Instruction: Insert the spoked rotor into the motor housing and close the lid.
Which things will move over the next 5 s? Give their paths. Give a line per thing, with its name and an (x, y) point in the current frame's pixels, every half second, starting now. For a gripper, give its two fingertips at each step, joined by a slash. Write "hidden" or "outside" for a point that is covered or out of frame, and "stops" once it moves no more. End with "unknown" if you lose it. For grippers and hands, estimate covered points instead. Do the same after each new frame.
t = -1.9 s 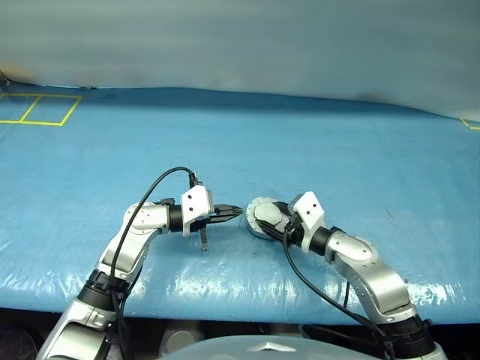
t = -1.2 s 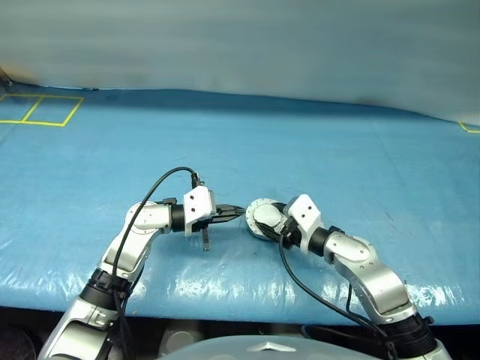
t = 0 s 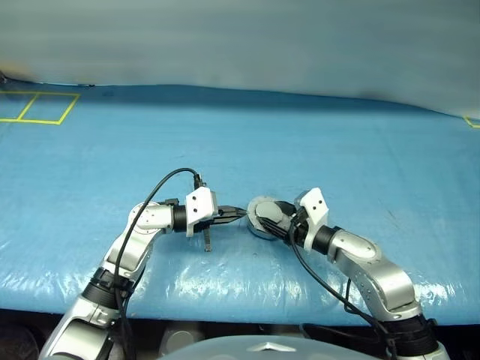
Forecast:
round silver lid: (268, 214) (269, 215) (270, 214) (272, 214) (273, 213) (278, 216) (282, 217) (285, 217) (283, 216) (278, 214) (274, 219)
round motor housing: (268, 220) (269, 220) (270, 219) (272, 218) (273, 217) (278, 219) (282, 221) (284, 222) (282, 221) (278, 219) (274, 224)
right gripper: (258, 217)/(275, 202) (259, 218)/(276, 202) (260, 219)/(276, 201) (262, 218)/(276, 200) (263, 218)/(277, 200) (267, 218)/(284, 203) (272, 219)/(290, 205) (275, 220)/(293, 204) (273, 219)/(290, 203) (268, 218)/(286, 202) (264, 223)/(281, 207)

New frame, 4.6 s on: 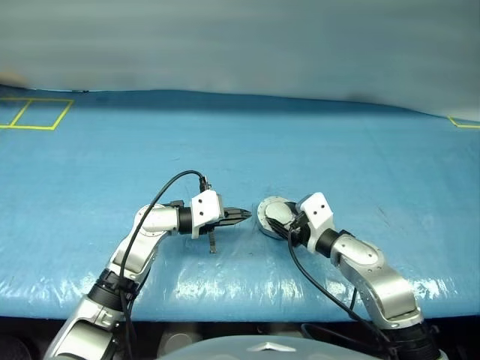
round silver lid: (277, 214) (274, 220) (270, 227) (271, 227) (274, 227) (272, 227) (269, 227) (269, 226) (268, 225) (262, 218) (261, 209)
round motor housing: (277, 219) (274, 225) (270, 231) (271, 231) (273, 231) (272, 231) (269, 230) (269, 230) (268, 227) (262, 221) (261, 212)
left gripper: (251, 213)/(251, 216) (256, 215)/(255, 218) (260, 218)/(259, 220) (256, 223)/(256, 226) (259, 222)/(258, 225) (257, 221)/(256, 224) (253, 220)/(252, 223) (253, 220)/(252, 224) (249, 217)/(249, 220) (235, 198)/(235, 201) (226, 194)/(228, 196)
right gripper: (267, 218)/(285, 202) (263, 224)/(280, 208) (259, 231)/(275, 213) (258, 231)/(275, 212) (259, 227)/(280, 209) (286, 214)/(303, 213) (287, 221)/(291, 228) (273, 222)/(280, 229) (272, 219)/(277, 227) (267, 210)/(271, 219) (267, 198)/(270, 208)

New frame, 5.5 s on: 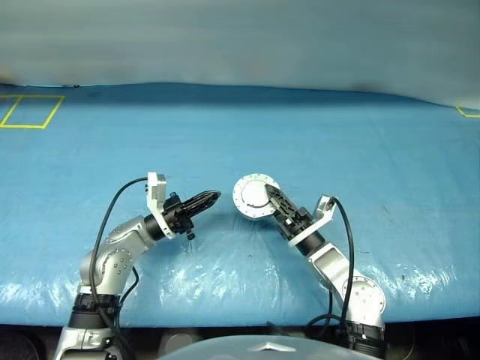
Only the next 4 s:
round silver lid: (256, 195) (235, 191) (234, 193) (236, 194) (222, 184) (187, 157) (187, 173) stops
round motor housing: (256, 198) (235, 193) (234, 195) (236, 195) (222, 185) (185, 159) (187, 176) stops
left gripper: (219, 192)/(221, 193) (211, 189)/(227, 193) (225, 190)/(238, 189) (236, 191)/(244, 190) (222, 180)/(228, 178) (187, 155)/(192, 151) (188, 172)/(195, 166) (177, 171)/(193, 167) (165, 166)/(195, 167)
right gripper: (265, 184)/(267, 193) (244, 178)/(247, 187) (241, 179)/(246, 188) (241, 179)/(246, 189) (239, 176)/(246, 188) (241, 175)/(247, 184) (238, 182)/(243, 193) (247, 185)/(261, 191) (266, 183)/(295, 183)

